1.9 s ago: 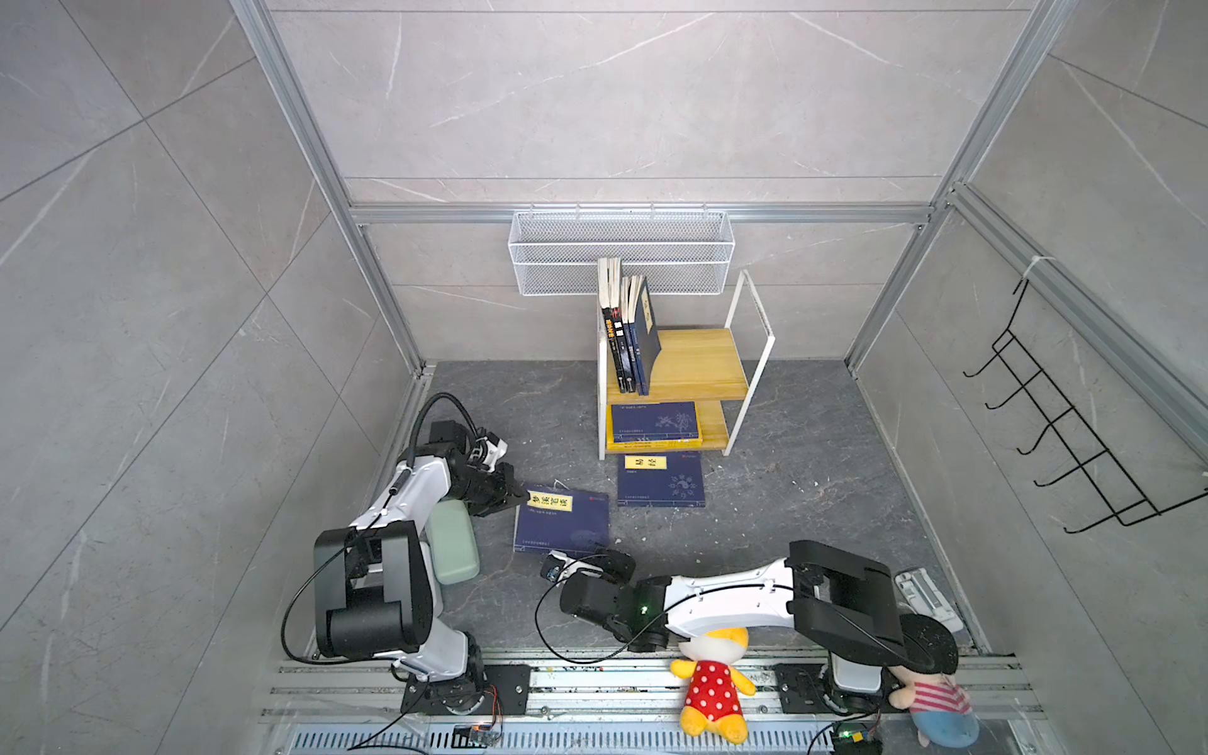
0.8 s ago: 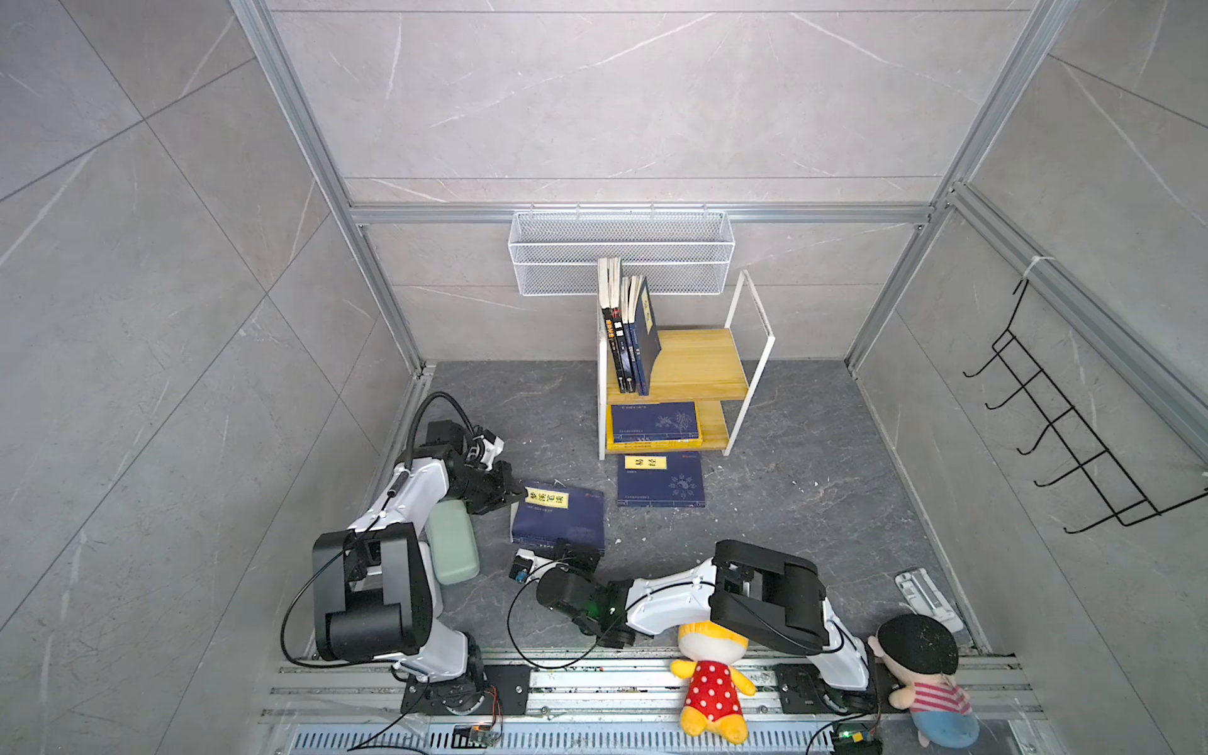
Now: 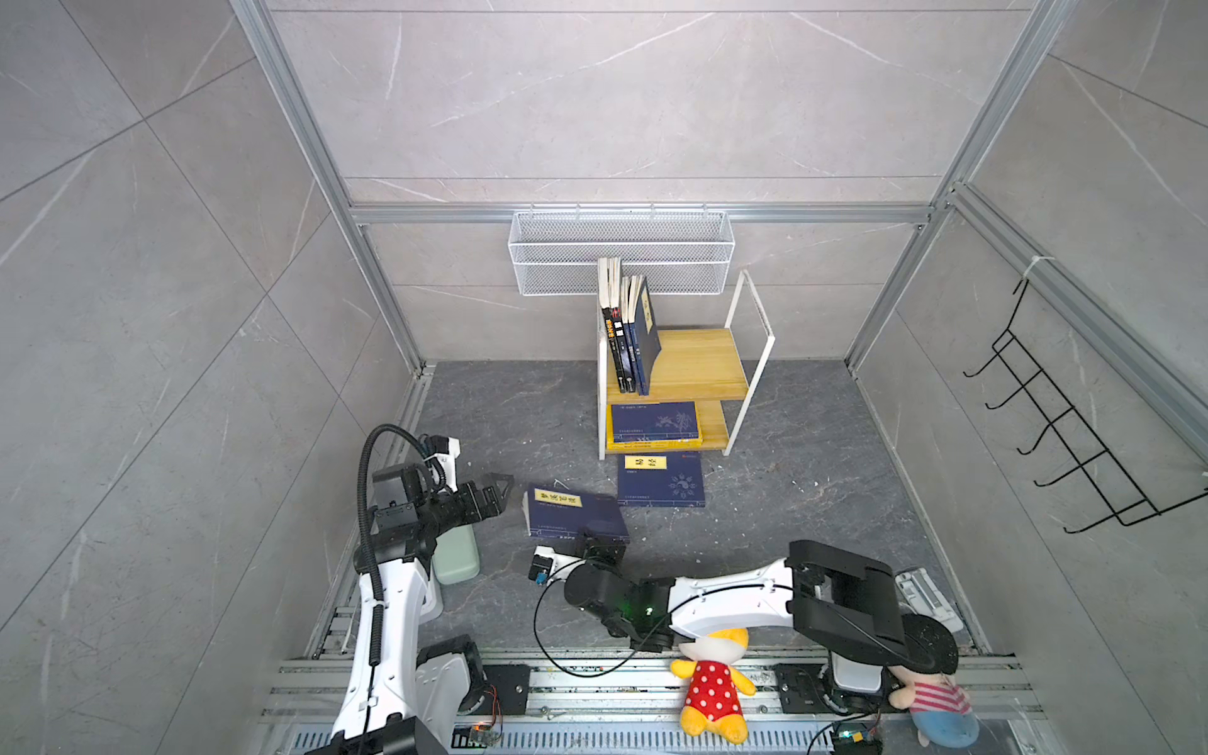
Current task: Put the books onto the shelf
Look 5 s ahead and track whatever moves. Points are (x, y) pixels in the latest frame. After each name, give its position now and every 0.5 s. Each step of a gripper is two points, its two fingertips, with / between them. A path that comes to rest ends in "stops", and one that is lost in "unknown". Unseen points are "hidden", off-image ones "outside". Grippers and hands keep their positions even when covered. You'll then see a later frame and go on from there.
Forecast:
blue book with long yellow label: (576, 515) (630, 491) (671, 458) (672, 438) (662, 421) stops
right gripper: (597, 530)/(598, 540) (647, 506)/(649, 515) (679, 471)/(681, 481) (677, 450)/(679, 459) (666, 432)/(668, 440) (663, 435)/(665, 443) (661, 440)/(663, 448) (659, 435)/(661, 444) stops

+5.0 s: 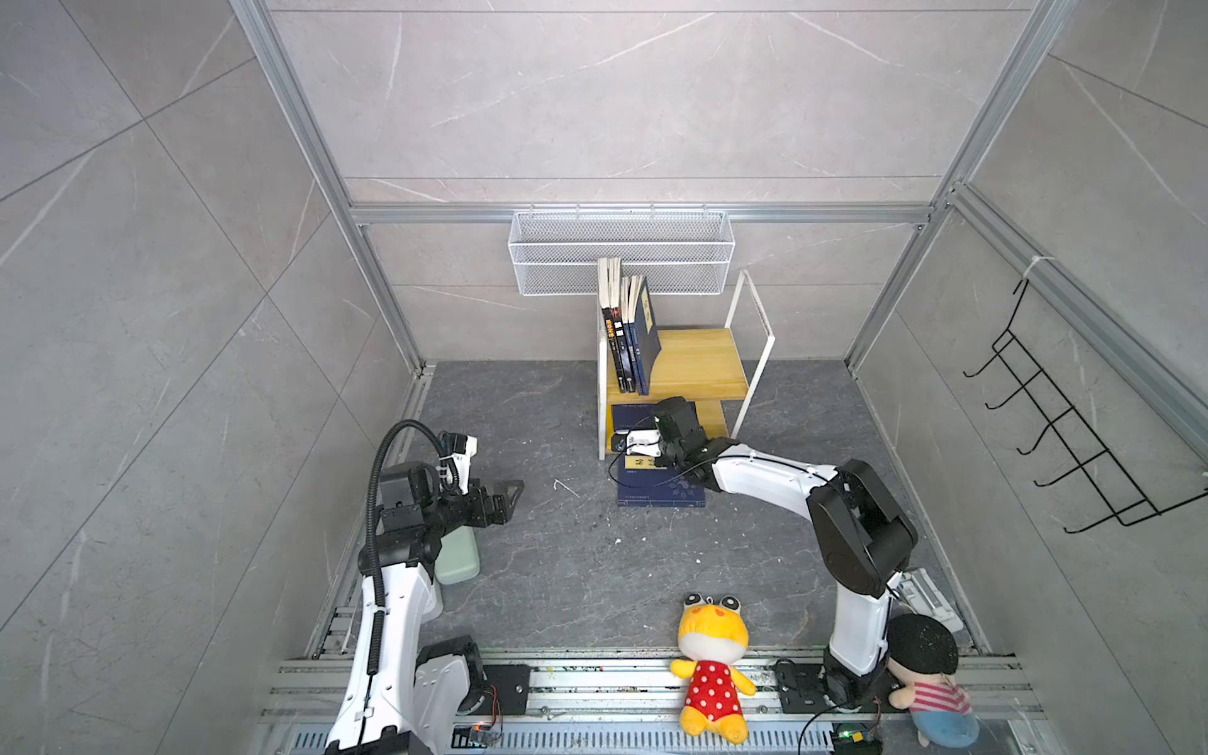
right gripper: (653, 430)/(655, 440) (657, 434)/(659, 444) (661, 428)/(662, 438) (657, 428)/(659, 438) (657, 427)/(659, 436) (657, 427)/(659, 436) (663, 429)/(665, 438) (668, 430)/(670, 440) (675, 431)/(678, 440) (691, 452)/(695, 455) (700, 485)/(704, 478)

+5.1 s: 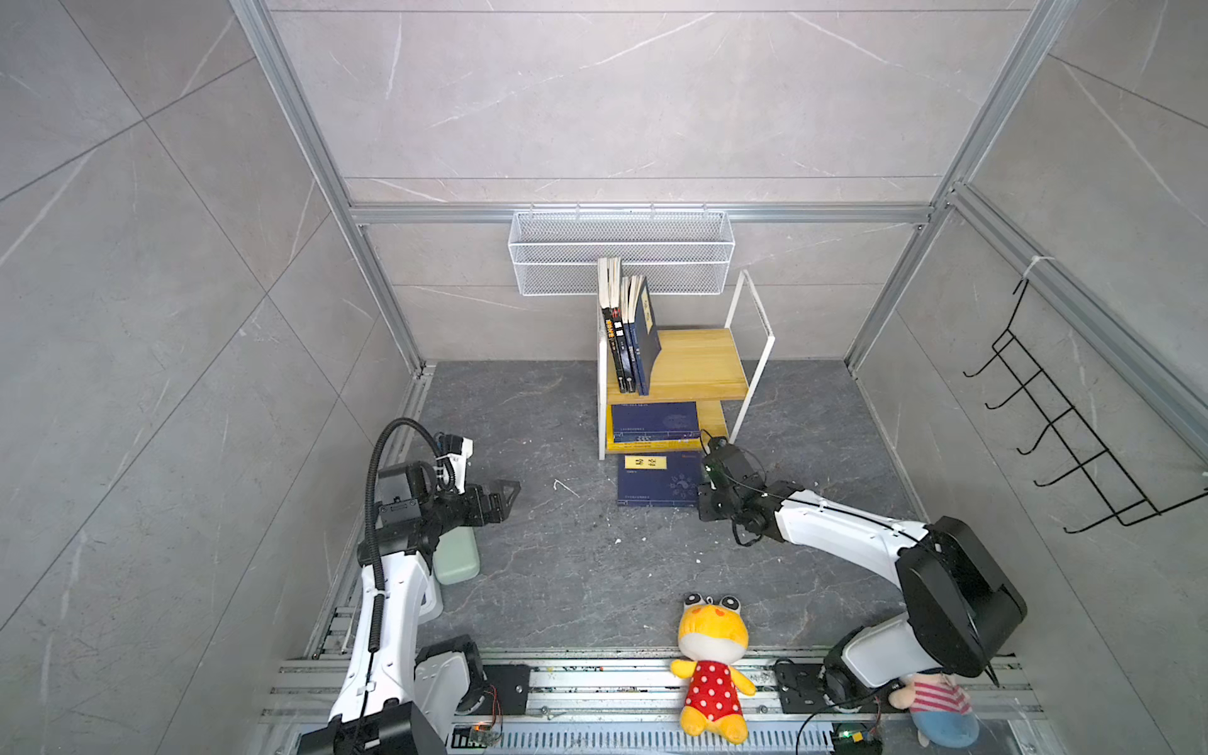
blue book with short yellow label: (661, 479) (659, 479) (650, 479) (634, 487) (624, 498) (621, 502) (621, 502) (621, 512) stops
left gripper: (519, 491)/(517, 481) (519, 490)/(518, 481) (523, 489)/(521, 479) (534, 487)/(528, 478) (578, 471)/(570, 459) (593, 465)/(586, 453) (595, 477)/(592, 466) (588, 507)/(587, 497) (586, 514)/(584, 503) (595, 500)/(589, 489) (591, 500)/(586, 489)
right gripper: (698, 487)/(702, 479) (691, 480)/(695, 472) (675, 477)/(679, 469) (662, 493)/(666, 483) (658, 528)/(663, 520) (649, 541)/(655, 534) (639, 537)/(645, 529) (642, 530)/(648, 522) stops

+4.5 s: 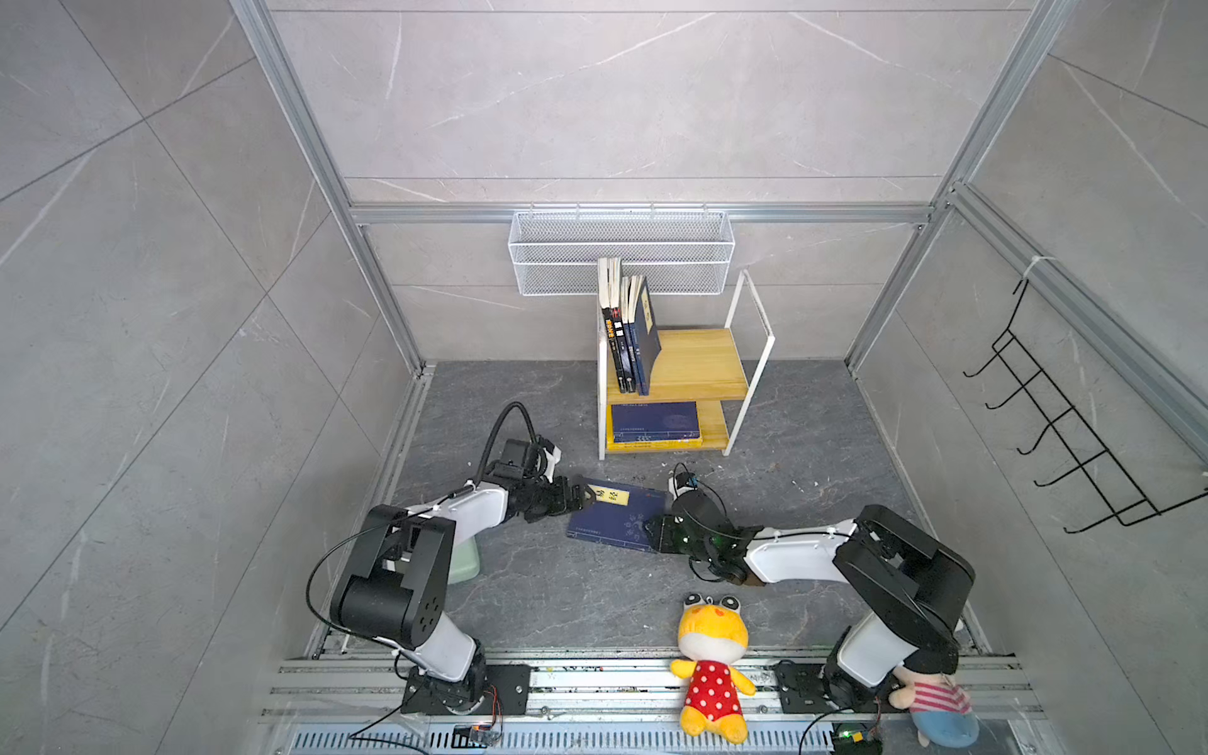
blue book with short yellow label: (617, 513) (619, 513) (621, 512) (623, 509) (621, 504) (621, 504) (616, 505) (617, 502) (623, 449) (695, 379) (700, 315)
left gripper: (595, 500)/(589, 489) (591, 500)/(586, 489) (588, 500)/(584, 489) (585, 500)/(581, 488) (583, 495)/(579, 483) (583, 495)/(579, 483) (578, 489)/(574, 478) (568, 478)/(561, 466) (538, 468)/(532, 457) (517, 464)/(511, 455) (517, 464)/(511, 455)
right gripper: (644, 528)/(649, 519) (647, 532)/(653, 522) (650, 535)/(656, 526) (655, 537)/(660, 531) (650, 528)/(652, 538) (634, 527)/(636, 540) (627, 522)/(626, 534) (634, 517)/(629, 525) (644, 481)/(636, 485) (704, 425)/(697, 427) (693, 359)/(685, 359)

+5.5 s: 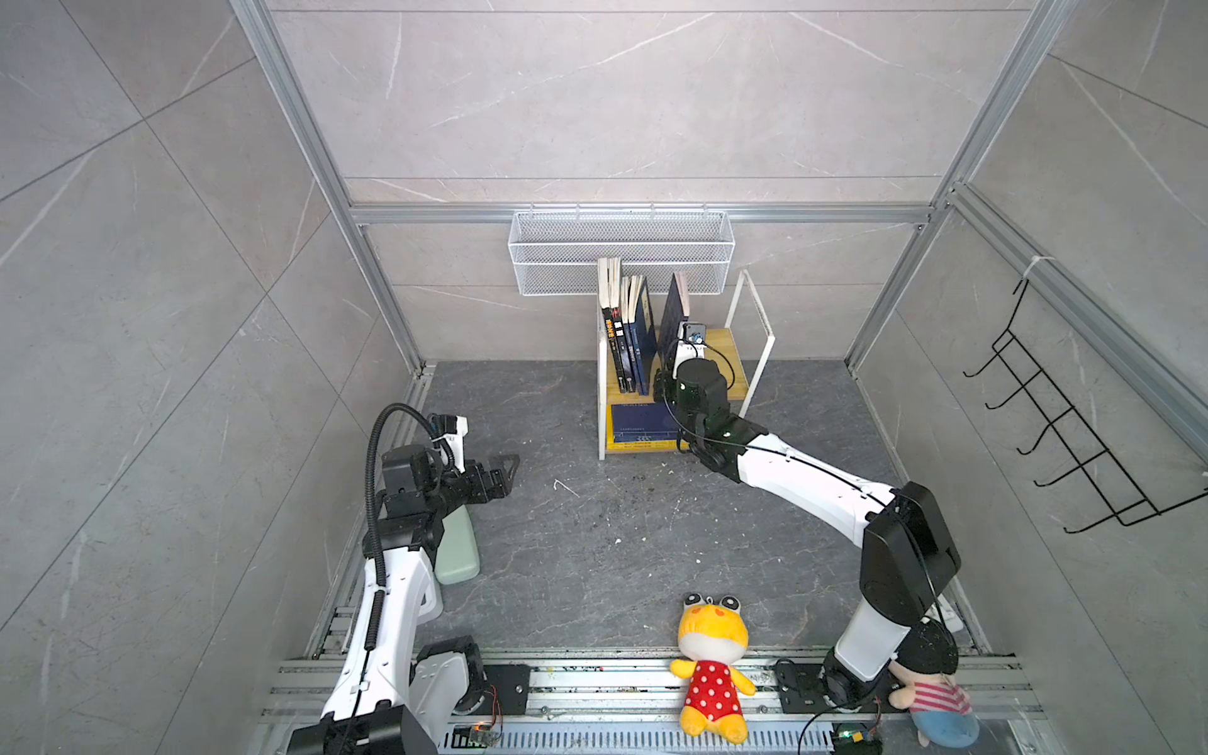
right gripper: (670, 362)/(662, 362) (661, 362)/(653, 362) (659, 362)/(652, 362) (659, 364)/(648, 365) (669, 365)/(656, 367) (687, 366)/(674, 368) (684, 362)/(673, 363) (676, 356)/(667, 358) (668, 351)/(661, 353) (662, 351)/(657, 353) (698, 342)/(690, 344)

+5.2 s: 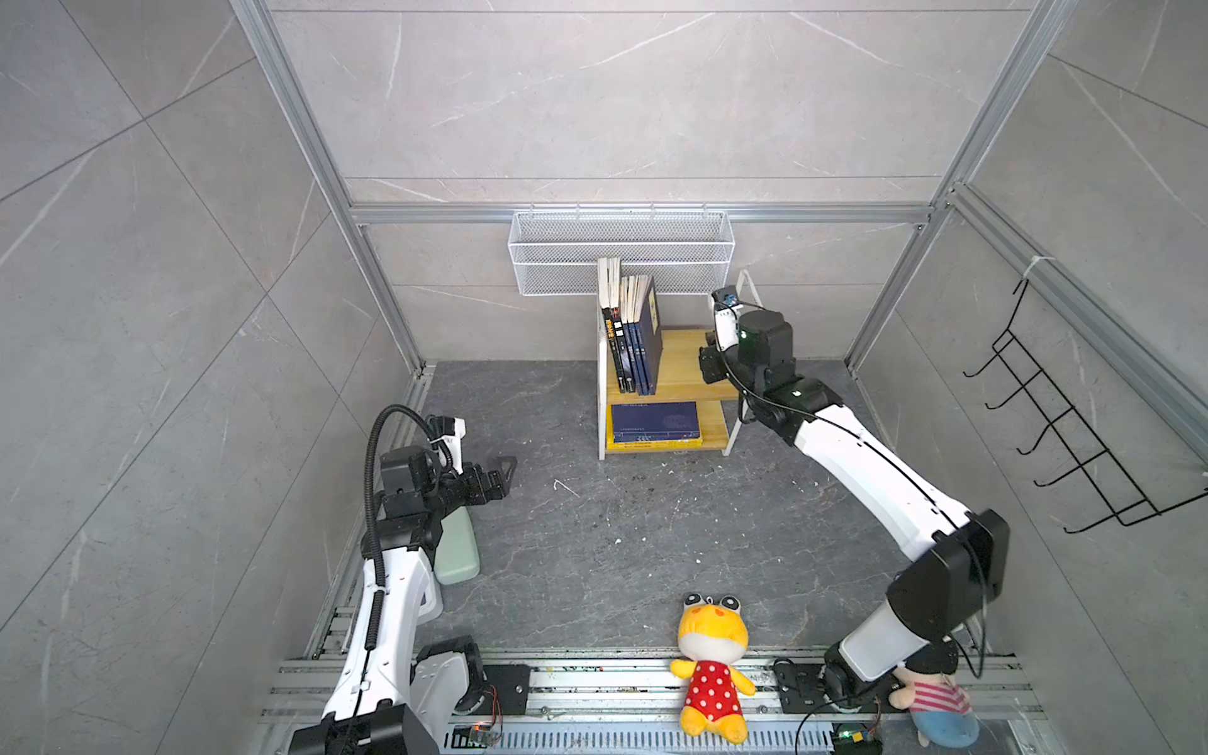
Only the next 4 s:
left gripper: (515, 466)/(511, 457) (512, 466)/(507, 456) (510, 467)/(505, 456) (517, 478)/(511, 468) (529, 499)/(525, 489) (521, 491)/(515, 479) (513, 481)/(508, 470) stops
right gripper: (712, 338)/(704, 340) (740, 407)/(732, 409) (762, 468)/(754, 470) (762, 488)/(752, 490) (767, 477)/(757, 479) (768, 466)/(759, 468) stops

